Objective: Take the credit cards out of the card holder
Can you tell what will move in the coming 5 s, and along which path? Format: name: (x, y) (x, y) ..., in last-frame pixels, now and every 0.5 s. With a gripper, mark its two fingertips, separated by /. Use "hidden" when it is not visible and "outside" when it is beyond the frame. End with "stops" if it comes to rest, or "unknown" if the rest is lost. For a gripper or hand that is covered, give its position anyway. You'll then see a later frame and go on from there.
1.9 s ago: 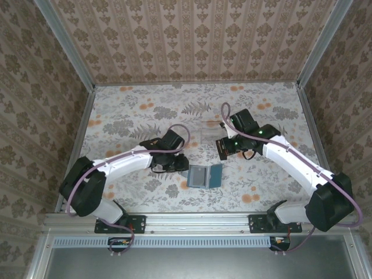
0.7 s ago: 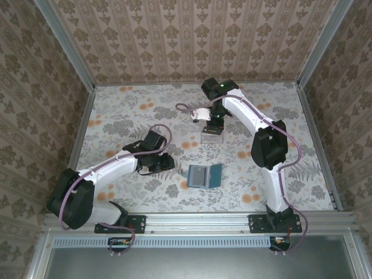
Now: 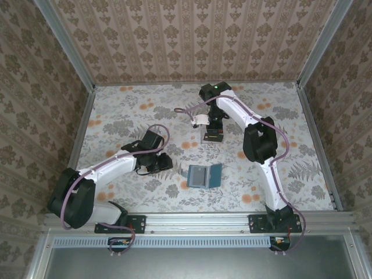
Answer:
robot's left gripper: (166, 168)/(170, 166) (166, 168)/(170, 166) (165, 167)/(169, 165) (164, 166)/(168, 165) (163, 167)/(167, 166) (162, 167)/(166, 165) (171, 166)/(175, 164) (185, 165)/(189, 164) (189, 167)/(192, 167) (189, 170)/(192, 170) (184, 174)/(186, 174)
robot's right gripper: (212, 136)/(212, 136) (212, 129)/(212, 129) (211, 131)/(210, 131) (210, 137)/(210, 137) (209, 138)/(209, 136) (210, 128)/(210, 124) (210, 131)/(211, 127) (209, 142)/(212, 139) (204, 157)/(207, 157) (203, 167)/(206, 167) (198, 171)/(202, 172)

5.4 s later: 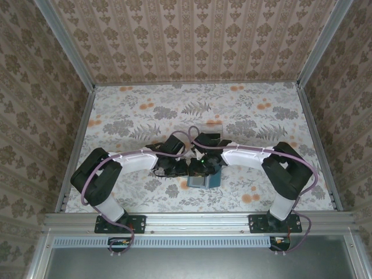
robot's left gripper: (184, 174)/(187, 174) (184, 174)/(187, 174) (185, 174)/(187, 174) (185, 174)/(187, 174) (185, 175)/(187, 174) (185, 175)/(187, 174) (184, 176)/(187, 175) (188, 171)/(191, 171) (192, 174)/(194, 173) stops
robot's right gripper: (191, 175)/(194, 175) (196, 176)/(202, 176) (203, 176)/(214, 174) (210, 175)/(217, 174) (216, 177)/(220, 176) (217, 177)/(226, 174) (216, 178)/(225, 176) (215, 177)/(223, 175) (215, 174)/(221, 172) (206, 172)/(210, 172) (200, 171)/(203, 172)

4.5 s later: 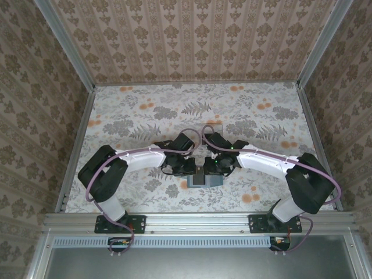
black credit card: (199, 176) (199, 176) (199, 176) (201, 176) (202, 176) (202, 176) (202, 175) (203, 175) (203, 175) (206, 174) (210, 174)
robot's right gripper: (206, 172)/(210, 172) (200, 171)/(203, 172) (201, 173)/(204, 174) (202, 173)/(206, 174) (204, 173)/(209, 174) (205, 170)/(210, 171) (207, 172)/(211, 173) (205, 172)/(209, 173) (205, 172)/(207, 173) (208, 171)/(208, 171) (215, 171)/(215, 171)

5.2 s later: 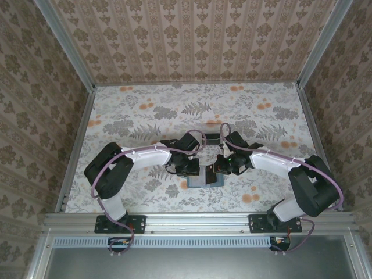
black credit card: (211, 174) (211, 174) (211, 175) (211, 175) (213, 169) (219, 160) (221, 150) (218, 140) (215, 136) stops
robot's left gripper: (195, 175)/(197, 175) (195, 175)/(197, 175) (195, 175)/(197, 175) (194, 175)/(196, 175) (194, 169)/(196, 169) (186, 168)/(188, 168) (179, 169)/(181, 169) (177, 168)/(178, 168) (174, 167)/(176, 167) stops
robot's right gripper: (215, 171)/(215, 171) (214, 170)/(215, 171) (213, 172)/(215, 173) (213, 172)/(214, 173) (215, 167)/(215, 167) (223, 159)/(223, 159) (220, 148)/(220, 148) (216, 138)/(216, 138) (212, 132)/(212, 132) (212, 132)/(212, 132) (212, 136)/(212, 135)

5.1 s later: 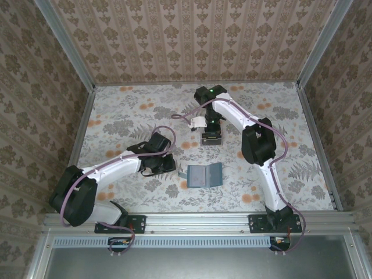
robot's left gripper: (171, 168)/(173, 168) (172, 168)/(174, 168) (177, 168)/(179, 168) (183, 168)/(186, 168) (186, 172)/(189, 172) (187, 173)/(189, 173) stops
robot's right gripper: (212, 136)/(212, 135) (211, 131)/(211, 128) (211, 134)/(213, 131) (213, 140)/(215, 140) (209, 153)/(210, 153) (200, 165)/(201, 166) (195, 172)/(196, 172) (193, 175)/(194, 175) (193, 174)/(197, 175) (200, 175)/(207, 175) (207, 175)/(215, 175)

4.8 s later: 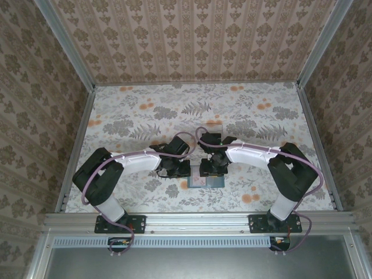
robot's right gripper: (204, 175)/(212, 175) (209, 175)/(215, 175) (210, 174)/(211, 174) (214, 173)/(216, 173) (218, 174)/(223, 174) (221, 175)/(227, 175) (215, 172)/(221, 171) (205, 174)/(208, 174) (211, 176)/(213, 176) stops

